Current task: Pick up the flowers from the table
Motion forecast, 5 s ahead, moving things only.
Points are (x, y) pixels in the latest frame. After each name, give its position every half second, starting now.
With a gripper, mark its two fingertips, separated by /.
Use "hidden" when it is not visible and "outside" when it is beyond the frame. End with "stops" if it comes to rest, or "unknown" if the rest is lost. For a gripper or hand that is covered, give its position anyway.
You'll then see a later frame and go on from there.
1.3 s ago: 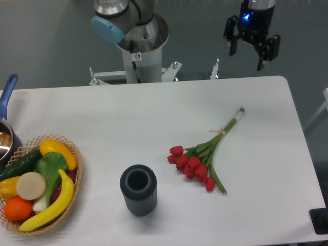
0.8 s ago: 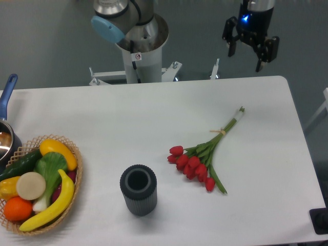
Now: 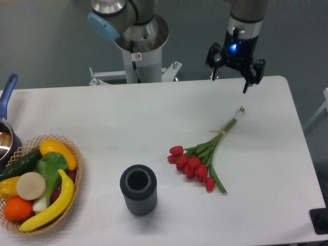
red tulip bouquet: (205, 152) (205, 152) (205, 152) (205, 152) (205, 152) (205, 152) (205, 152) (205, 152) (205, 153) (206, 153) (214, 148)
gripper: (244, 87)/(215, 76) (234, 110)/(207, 98) (237, 121)/(211, 109) (233, 135)/(209, 121) (229, 150)/(206, 135) (224, 153)/(202, 139) (221, 157)/(199, 141) (219, 159)/(198, 144) (214, 159)/(197, 146) (212, 158)/(199, 149) (217, 158)/(206, 150)

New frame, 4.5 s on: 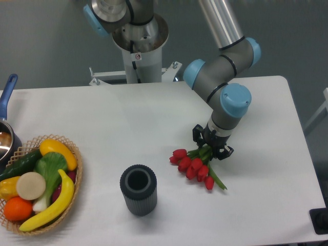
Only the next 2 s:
red tulip bouquet: (206, 153) (214, 148) (222, 144) (228, 138) (231, 133)
gripper: (212, 158)/(199, 149) (217, 158)/(206, 150) (227, 150)/(215, 143) (235, 145)/(220, 139) (239, 134)/(222, 130)

